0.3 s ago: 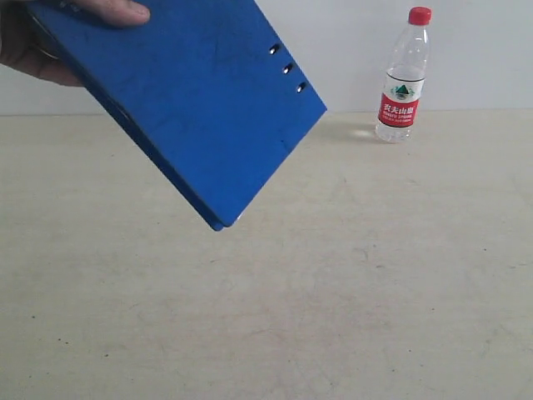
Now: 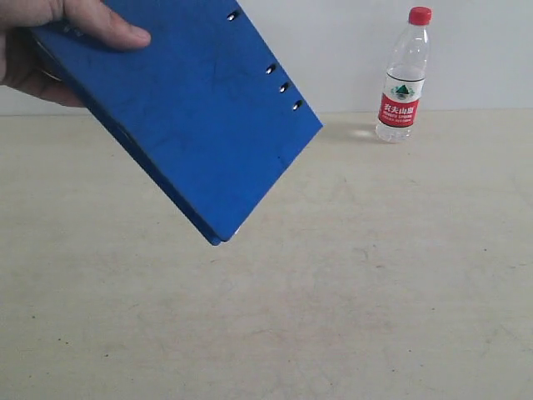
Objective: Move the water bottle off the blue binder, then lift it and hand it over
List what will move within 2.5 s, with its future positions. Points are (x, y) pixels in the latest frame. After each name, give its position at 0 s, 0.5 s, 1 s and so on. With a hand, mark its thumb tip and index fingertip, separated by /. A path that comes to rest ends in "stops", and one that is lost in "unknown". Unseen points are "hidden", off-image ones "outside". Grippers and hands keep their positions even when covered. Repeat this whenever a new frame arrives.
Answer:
blue binder: (179, 100) (162, 111) (145, 122) (132, 144) (125, 175) (120, 183)
human hand: (148, 38)/(112, 102) (112, 56)/(101, 122) (76, 73)/(90, 143) (54, 98)/(79, 171) (53, 130)/(69, 206) (50, 140)/(62, 217)

